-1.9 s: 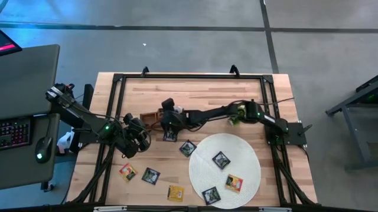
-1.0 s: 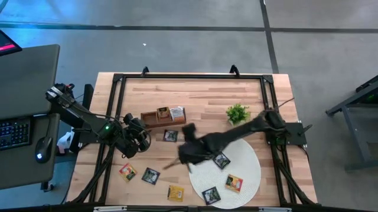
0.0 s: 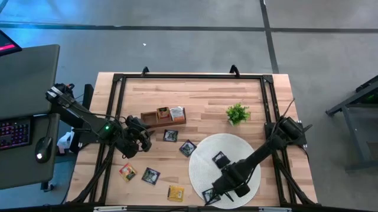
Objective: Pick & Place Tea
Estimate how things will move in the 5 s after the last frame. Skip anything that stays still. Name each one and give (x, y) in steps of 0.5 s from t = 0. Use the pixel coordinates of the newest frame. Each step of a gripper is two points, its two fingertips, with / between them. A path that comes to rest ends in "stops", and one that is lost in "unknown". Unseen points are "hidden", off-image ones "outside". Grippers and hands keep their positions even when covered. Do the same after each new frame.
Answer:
robot's right gripper: (232, 180)/(229, 176) (231, 182)/(228, 179) (224, 177)/(224, 177) (190, 148)/(190, 148) (164, 114)/(164, 114) (162, 111)/(162, 111) (165, 114)/(165, 111) (180, 150)/(180, 147) (206, 186)/(205, 183) (214, 180)/(213, 175) (224, 165)/(223, 160)

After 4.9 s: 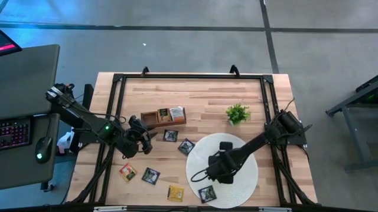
robot's left gripper: (155, 128)/(158, 133) (155, 128)/(158, 133) (155, 128)/(158, 133) (155, 130)/(158, 135) (156, 132)/(159, 136) (156, 131)/(159, 136) (156, 132)/(159, 137) (161, 137)/(163, 142) (166, 141)/(167, 146) (165, 139)/(167, 145) (173, 145)/(175, 150)
robot's right gripper: (224, 165)/(224, 160) (226, 163)/(225, 158) (223, 160)/(223, 159) (217, 155)/(216, 154) (216, 157)/(212, 151) (216, 153)/(215, 151) (207, 153)/(207, 153) (213, 159)/(212, 154) (210, 161)/(213, 155) (213, 153)/(213, 153) (213, 152)/(213, 152)

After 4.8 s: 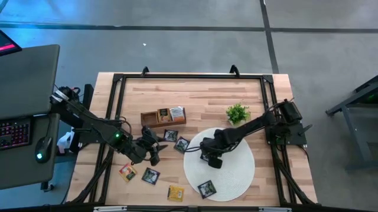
black tea packet: (208, 154) (205, 154) (202, 153) (199, 153) (196, 152) (192, 152) (182, 145) (168, 136) (153, 126) (155, 130) (157, 133)
robot's left gripper: (166, 140)/(168, 145) (187, 147)/(188, 151) (193, 148)/(195, 150) (195, 150)/(197, 153) (195, 150)/(196, 152) (194, 148)/(194, 149) (168, 137)/(168, 137) (150, 128)/(150, 128) (151, 127)/(151, 127) (151, 130)/(151, 130) (150, 128)/(153, 134)
robot's right gripper: (213, 153)/(213, 152) (212, 152)/(213, 152) (208, 151)/(208, 151) (206, 150)/(206, 150) (203, 148)/(203, 148) (201, 149)/(201, 147) (191, 141)/(192, 134) (167, 127)/(168, 122) (159, 127)/(158, 121) (159, 124)/(158, 124) (162, 132)/(162, 131)

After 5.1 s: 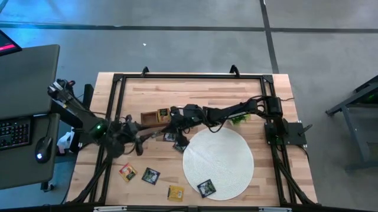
black tea packet: (157, 134) hidden hidden hidden hidden (157, 116) (152, 117) (147, 118) stops
robot's left gripper: (152, 127)/(154, 133) (159, 125)/(161, 131) (165, 125)/(166, 131) (167, 127)/(168, 130) (167, 127)/(167, 129) (166, 125)/(166, 126) (147, 111)/(147, 111) (147, 115)/(147, 115) (147, 115)/(147, 115) (147, 114)/(147, 114) (146, 109)/(149, 111)
robot's right gripper: (162, 133)/(162, 132) (166, 132)/(166, 132) (168, 131)/(168, 131) (168, 130)/(168, 130) (166, 130)/(166, 130) (166, 128)/(166, 127) stops

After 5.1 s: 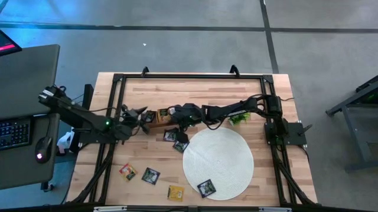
robot's left gripper: (148, 107)/(151, 110) (154, 125)/(155, 130) (151, 154)/(152, 157) (144, 169)/(146, 172) (143, 171)/(145, 174) (143, 171)/(145, 173) (145, 172)/(145, 173) (146, 152)/(146, 152) (146, 114)/(146, 114) (145, 117)/(145, 117) (148, 115)/(148, 115)
robot's right gripper: (166, 132)/(166, 126) (176, 145)/(176, 141) (176, 158)/(175, 153) (174, 160)/(172, 155) (166, 179)/(165, 175) (157, 179)/(156, 179) (157, 175)/(156, 175) (167, 162)/(167, 162) (179, 152)/(179, 152) stops

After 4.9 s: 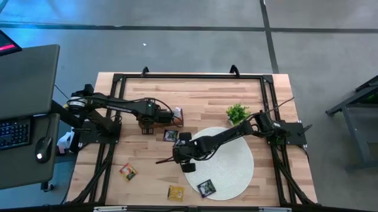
robot's left gripper: (149, 115)/(149, 115) (149, 113)/(149, 116) (142, 108)/(143, 115) (149, 120)/(150, 124) (159, 137)/(161, 140) (162, 135)/(165, 137) (164, 135)/(167, 136) (167, 137)/(169, 138) (167, 137)/(167, 137) (156, 131)/(156, 131) (141, 108)/(141, 108)
robot's right gripper: (180, 153)/(180, 153) (179, 154)/(179, 154) (179, 154)/(179, 154) (188, 148)/(188, 148) (176, 139)/(176, 139) (177, 137)/(177, 137) (177, 137)/(177, 137) (177, 139)/(177, 139) stops

